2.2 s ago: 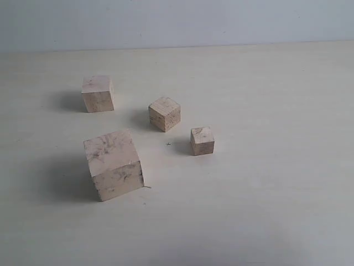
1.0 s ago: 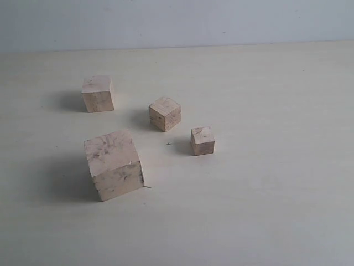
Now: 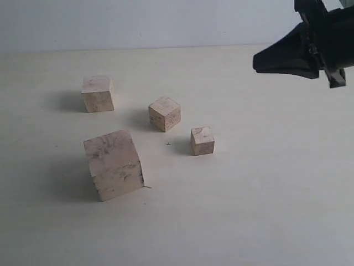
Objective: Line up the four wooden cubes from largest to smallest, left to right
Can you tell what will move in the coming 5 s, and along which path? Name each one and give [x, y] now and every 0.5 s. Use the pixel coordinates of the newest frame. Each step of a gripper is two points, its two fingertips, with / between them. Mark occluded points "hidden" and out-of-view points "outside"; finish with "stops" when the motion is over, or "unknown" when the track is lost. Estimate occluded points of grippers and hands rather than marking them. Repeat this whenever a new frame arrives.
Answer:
largest wooden cube: [114, 165] [114, 165] [114, 165] [113, 164] [109, 164] [105, 163] [105, 163] [105, 163] [104, 163] [103, 162] [104, 160]
robot's right gripper: [252, 64]/[254, 65] [154, 108]/[174, 104] [122, 146]/[159, 131] [134, 202]/[158, 169] [82, 187]/[133, 162] [82, 140]/[139, 128] [72, 140]/[121, 131] [70, 146]/[121, 135] [59, 159]/[123, 146] [58, 155]/[121, 141] [70, 160]/[129, 140]

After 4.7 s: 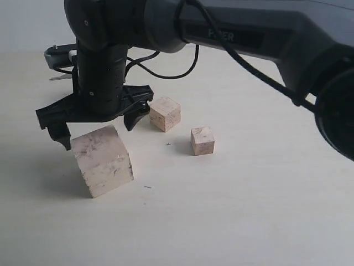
largest wooden cube: [102, 161] [105, 159] [107, 158] [90, 140] [80, 128] [93, 137] [98, 140] [97, 138] [95, 138] [97, 150] [95, 145]
robot's right gripper: [64, 147]/[125, 130] [64, 173]/[123, 152] [87, 175]/[136, 152] [98, 169]/[118, 131] [92, 138]/[93, 100] [103, 154]/[106, 119] [107, 157]/[109, 122] [106, 157]/[109, 122] [102, 155]/[108, 121] [100, 165]/[107, 124] [94, 158]/[113, 119]

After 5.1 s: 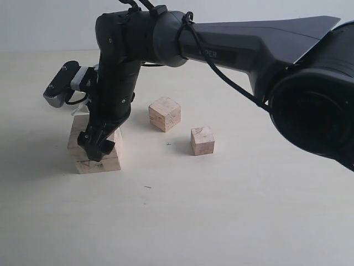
second-largest wooden cube: hidden hidden hidden hidden [98, 94] [98, 94] [98, 94] [98, 94] [98, 94] [100, 93] [115, 77]
robot's right gripper: [94, 158]/[113, 119] [92, 159]/[114, 121] [90, 157]/[115, 121] [91, 159]/[118, 123] [79, 121]/[110, 84] [46, 48]/[96, 35] [56, 67]/[100, 59] [69, 81]/[110, 75] [72, 83]/[110, 78] [80, 95]/[113, 90] [82, 59]/[114, 49]

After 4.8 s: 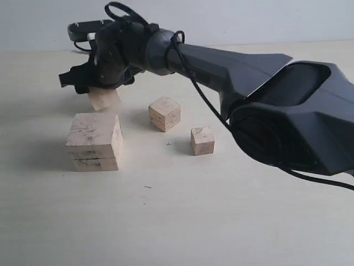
second-largest wooden cube: [103, 93] [132, 53] [153, 102] [154, 123] [153, 136] [152, 150] [152, 151] [152, 151] [152, 151] [152, 151] [148, 150]
robot's right gripper: [83, 88]/[115, 82] [106, 49]/[134, 31] [132, 91]/[150, 70] [136, 129]/[146, 106] [137, 149]/[145, 126] [132, 156]/[141, 134] [130, 143]/[140, 119] [157, 121]/[168, 104] [168, 162]/[185, 139] [164, 183]/[182, 162] [155, 177]/[173, 157]

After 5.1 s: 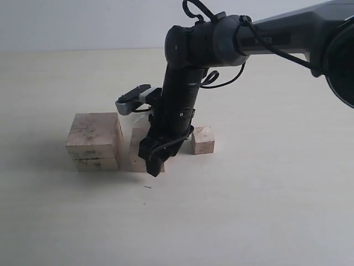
second-largest wooden cube: [147, 150] [141, 145] [131, 145] stops
second-smallest wooden cube: hidden hidden [165, 114] [165, 114] [165, 114] [165, 114] [165, 114] [169, 117] [170, 124] [168, 134] [165, 141]
robot's right gripper: [153, 175]/[171, 155] [142, 163]/[161, 145] [133, 161]/[153, 145] [141, 157]/[162, 138] [156, 105]/[179, 83] [145, 96]/[168, 75] [151, 101]/[175, 85] [153, 119]/[174, 103] [170, 138]/[181, 121] [172, 156]/[175, 134] [165, 150]/[164, 127]

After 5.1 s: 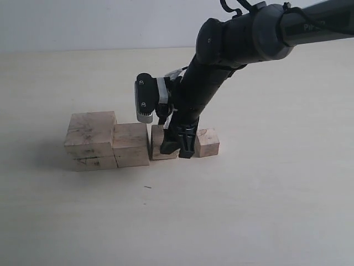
second-smallest wooden cube: [164, 142] [157, 143] [157, 146] [155, 149] stops
smallest wooden cube: [207, 142] [207, 142] [207, 142] [207, 142] [207, 142] [207, 142] [207, 142] [207, 142] [207, 142] [206, 133] [204, 127]
robot's right gripper: [165, 152]/[163, 128] [157, 153]/[156, 130] [156, 156]/[156, 133] [161, 131]/[167, 106] [180, 152]/[185, 138] [172, 152]/[179, 138] [174, 128]/[182, 114] [189, 113]/[218, 102] [195, 139]/[225, 129] [199, 146]/[219, 138] [205, 137]/[211, 118]

